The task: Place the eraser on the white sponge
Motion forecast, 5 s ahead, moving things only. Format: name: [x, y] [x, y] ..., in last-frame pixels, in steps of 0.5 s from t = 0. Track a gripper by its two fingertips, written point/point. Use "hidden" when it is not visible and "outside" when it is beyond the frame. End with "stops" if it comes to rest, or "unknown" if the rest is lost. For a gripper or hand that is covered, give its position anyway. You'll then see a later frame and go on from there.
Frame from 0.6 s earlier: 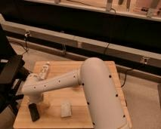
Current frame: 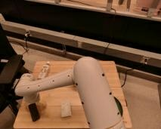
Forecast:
black eraser: [34, 112] [34, 112] [35, 111] [35, 110] [36, 110] [36, 109] [37, 109] [37, 108] [37, 108] stops
robot's right gripper: [45, 106]/[27, 106] [42, 106]/[24, 108] [36, 109]/[29, 110] [33, 109]/[32, 109] [37, 107]/[30, 109] [37, 106]/[30, 108] [38, 104]/[31, 106] [36, 103]/[33, 104] [42, 102]/[29, 105] [43, 100]/[27, 104] [45, 99]/[27, 103]

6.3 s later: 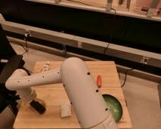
black eraser: [38, 107] [39, 106] [40, 105] [41, 104] [42, 103] [43, 102] [44, 101] [46, 101] [47, 101] [49, 100] [50, 100]
robot's right gripper: [43, 104]/[29, 108] [40, 106]/[36, 107] [37, 104]/[36, 104] [37, 101]/[36, 101] [40, 99]/[39, 100] [42, 98]/[41, 98] [45, 97]/[43, 98] [49, 96]/[48, 96] [52, 96]/[51, 96] [55, 96]/[54, 95] [56, 95]/[55, 95]

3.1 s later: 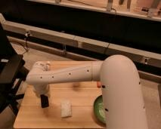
black eraser: [45, 101] [46, 101] [48, 100] [49, 100] [51, 100] [52, 100] [54, 100] [55, 100] [57, 100] [59, 100] [60, 100]
robot's right gripper: [45, 97]/[44, 97] [49, 96]/[48, 96] [53, 96]/[52, 96] [56, 95]/[55, 95] [56, 95]/[55, 95] [57, 96]/[56, 96] [58, 96]/[57, 96] [59, 96]/[58, 96] [60, 96]/[59, 96] [61, 96]/[60, 96] [62, 96]/[61, 96]

